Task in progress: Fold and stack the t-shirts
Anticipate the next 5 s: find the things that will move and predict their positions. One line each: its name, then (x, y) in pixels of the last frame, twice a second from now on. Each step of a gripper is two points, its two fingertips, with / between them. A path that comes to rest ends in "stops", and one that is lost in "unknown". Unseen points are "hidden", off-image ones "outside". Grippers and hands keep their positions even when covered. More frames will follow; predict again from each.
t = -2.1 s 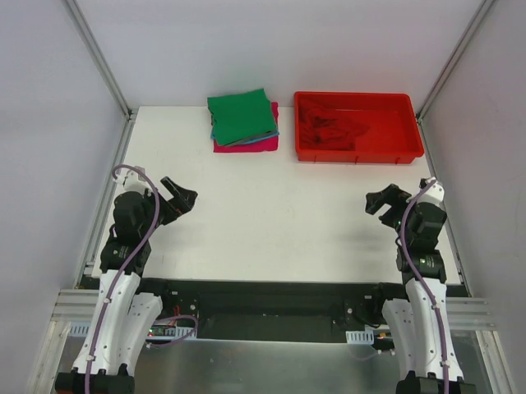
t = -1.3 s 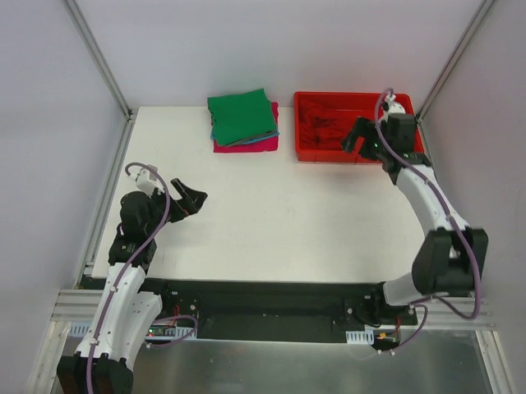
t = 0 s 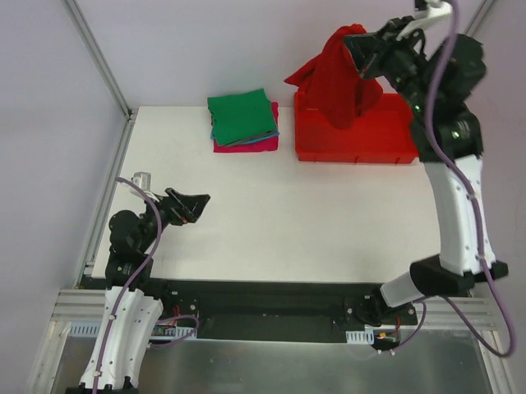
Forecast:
red t-shirt: (337, 78) (310, 145) (280, 200) (279, 201) (279, 201) (285, 202) (291, 204) (300, 208) (305, 212) (309, 214) (292, 206)
robot's left gripper: (188, 195)/(206, 193) (192, 200)/(208, 197) (193, 209)/(210, 199) (196, 218)/(213, 205) (194, 217)/(212, 205) (194, 220)/(212, 207) (211, 220)/(229, 210) (220, 218)/(240, 209) (247, 210)/(266, 206) (271, 211)/(271, 211) (240, 175)/(240, 175)
robot's right gripper: (348, 37)/(348, 37) (291, 98)/(292, 98) (325, 189)/(340, 189) (294, 195)/(323, 191) (260, 198)/(283, 192) (291, 199)/(291, 199) (340, 189)/(340, 189) (398, 207)/(398, 207) (399, 213)/(399, 213) (400, 214)/(400, 214) (410, 193)/(410, 193)

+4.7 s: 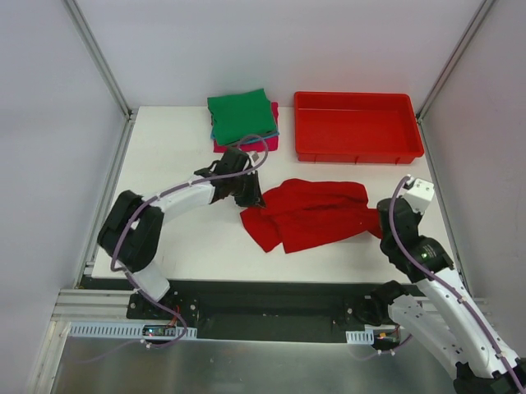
red t-shirt: (309, 214) (282, 200) (254, 186) (251, 151) (275, 187) (287, 210) stops
robot's left gripper: (266, 205)/(266, 205) (210, 158)/(210, 158) (159, 142)/(159, 142) (160, 78)/(160, 78) (207, 198)/(216, 198) (207, 212)/(232, 206) (214, 195)/(237, 189) (223, 209)/(228, 208) (199, 245)/(204, 244) (181, 254)/(207, 239) (174, 258)/(192, 244)
robot's right gripper: (400, 213)/(400, 213) (413, 176)/(413, 176) (398, 154)/(398, 154) (370, 89)/(370, 89) (382, 159)/(385, 158) (363, 190)/(394, 194) (331, 231)/(357, 235) (335, 233)/(361, 238) (344, 224)/(370, 232) (348, 220)/(373, 229) (346, 220)/(372, 229)

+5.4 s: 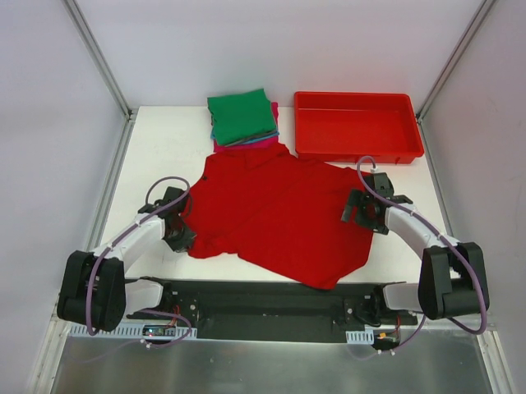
red t-shirt: (284, 213) (284, 212) (284, 212) (284, 211) (282, 209) (280, 206) (280, 206) (280, 206) (280, 206) (278, 204) (271, 197)
robot's left gripper: (189, 249)/(189, 249) (196, 243)/(196, 243) (198, 239)/(198, 239) (199, 237)/(199, 237) (198, 239)/(198, 239) (199, 240)/(199, 240) (199, 240)/(199, 240) (200, 240)/(200, 240) (200, 240)/(200, 240) (200, 240)/(200, 240) (202, 222)/(202, 222)
robot's right gripper: (346, 220)/(372, 229) (342, 200)/(367, 207) (349, 229)/(374, 239) (351, 263)/(355, 265) (318, 221)/(321, 222) (300, 213)/(319, 215) (308, 239)/(321, 241) (302, 244)/(313, 246) (311, 244)/(311, 244) (315, 232)/(315, 232) (338, 197)/(338, 197)

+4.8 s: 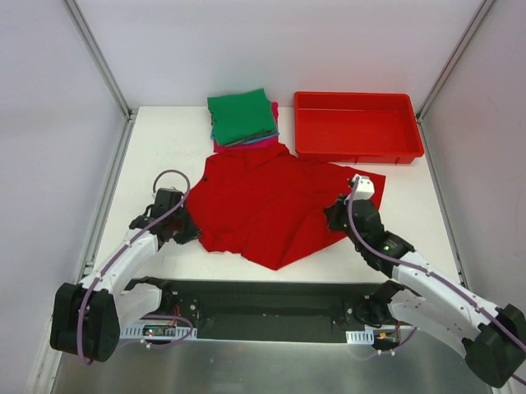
red t-shirt: (277, 203) (262, 188) (246, 174) (254, 211) (264, 228) (266, 232) (266, 233) (268, 227) (269, 222) stops
robot's left gripper: (201, 234)/(201, 234) (187, 172)/(187, 172) (111, 103)/(111, 103) (88, 101)/(88, 101) (199, 118)/(199, 118) (200, 151)/(224, 142) (198, 191)/(221, 181) (203, 197)/(226, 187) (203, 191)/(225, 180) (196, 220)/(221, 207) (190, 285)/(207, 278)
robot's right gripper: (325, 209)/(325, 209) (362, 164)/(362, 164) (429, 134)/(429, 134) (460, 138)/(460, 138) (382, 164)/(382, 164) (360, 158)/(384, 171) (335, 196)/(359, 205) (335, 189)/(356, 199) (336, 177)/(357, 187) (347, 190)/(371, 200) (346, 198)/(370, 208)

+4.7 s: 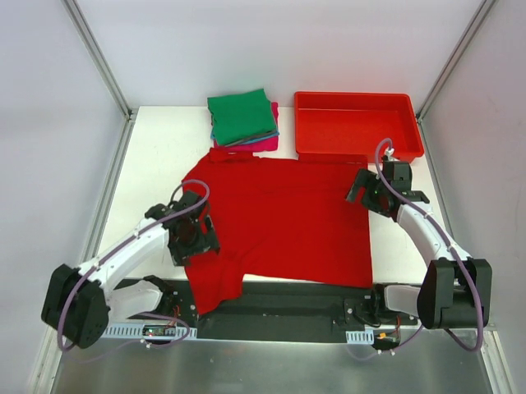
robot's left gripper: (192, 264)/(216, 253) (192, 291)/(202, 288) (194, 297)/(200, 295) (200, 294)/(200, 294) (220, 259)/(220, 259) (219, 247)/(219, 247) (219, 242)/(219, 242) (220, 242)/(220, 242) (220, 242)/(220, 242) (220, 247)/(220, 247) (213, 274)/(213, 274)
robot's right gripper: (347, 197)/(370, 206) (346, 199)/(370, 208) (347, 199)/(371, 209) (351, 206)/(375, 216) (347, 245)/(370, 259) (340, 239)/(362, 255) (348, 229)/(372, 243) (359, 257)/(379, 272) (364, 261)/(376, 271) (373, 268)/(373, 268) (366, 261)/(366, 261)

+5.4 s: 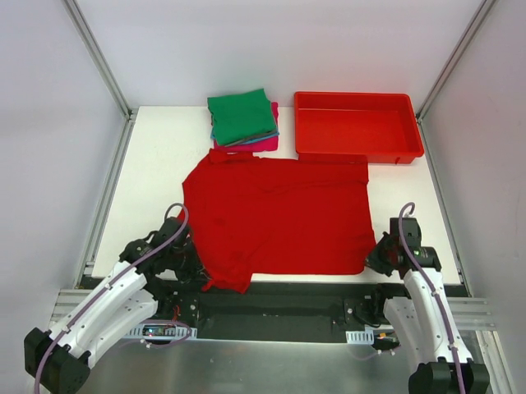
red t-shirt: (275, 217) (275, 212) (275, 206) (275, 200) (275, 197) (275, 195) (275, 195) (275, 195) (275, 200) (276, 214) (276, 226)
robot's left gripper: (210, 277)/(210, 277) (210, 256)/(210, 256) (210, 221)/(210, 221) (205, 204)/(205, 204) (207, 193)/(207, 193) (205, 183)/(205, 183) (209, 178)/(212, 177) (189, 185)/(214, 173) (200, 219)/(223, 207) (197, 235)/(218, 221) (192, 256)/(213, 239)
robot's right gripper: (365, 262)/(365, 262) (366, 252)/(366, 252) (362, 225)/(362, 225) (361, 206)/(361, 206) (362, 200)/(362, 200) (365, 199)/(365, 199) (364, 204)/(366, 205) (360, 191)/(382, 206) (335, 204)/(357, 217) (342, 224)/(363, 239) (346, 243)/(369, 257)

